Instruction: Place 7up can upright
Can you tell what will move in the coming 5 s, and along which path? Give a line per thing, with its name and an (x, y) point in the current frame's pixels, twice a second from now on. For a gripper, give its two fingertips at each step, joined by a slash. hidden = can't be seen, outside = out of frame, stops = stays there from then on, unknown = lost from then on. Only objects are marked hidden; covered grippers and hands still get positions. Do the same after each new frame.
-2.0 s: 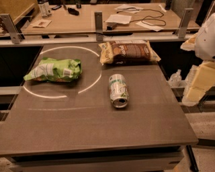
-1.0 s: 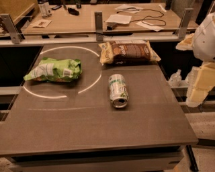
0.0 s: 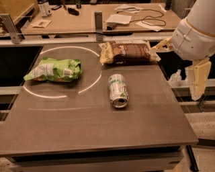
robot gripper with yellow fingers: (149, 51)/(195, 100) (135, 53)/(187, 93) (127, 58)/(182, 93) (120, 61)/(174, 92) (109, 62)/(166, 86) (101, 67)/(158, 84) (96, 70)/(151, 83) (93, 75)/(146, 83) (93, 82)/(145, 85) (96, 85)/(147, 87) (97, 88)/(145, 90)

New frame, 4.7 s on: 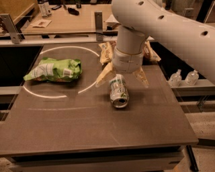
silver and green 7up can: (119, 91) (119, 91) (119, 91) (118, 91) (117, 91) (123, 84) (135, 78) (147, 77) (155, 81) (152, 82) (150, 82)
robot gripper with yellow fingers: (96, 86)/(147, 87) (98, 89)/(144, 91) (99, 92)/(141, 94) (102, 94)/(134, 96) (105, 96)/(128, 97) (110, 84)/(132, 91) (122, 76)/(142, 88) (135, 72)/(153, 89) (143, 72)/(160, 95) (143, 71)/(155, 98) (143, 71)/(153, 98)

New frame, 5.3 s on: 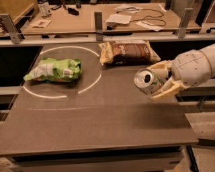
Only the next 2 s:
silver and green 7up can: (149, 82) (148, 85) (146, 89) (144, 88) (143, 86)
robot gripper with yellow fingers: (143, 71)/(151, 98) (142, 75)/(145, 98) (141, 80)/(139, 97) (140, 78)/(136, 96) (140, 76)/(134, 94)

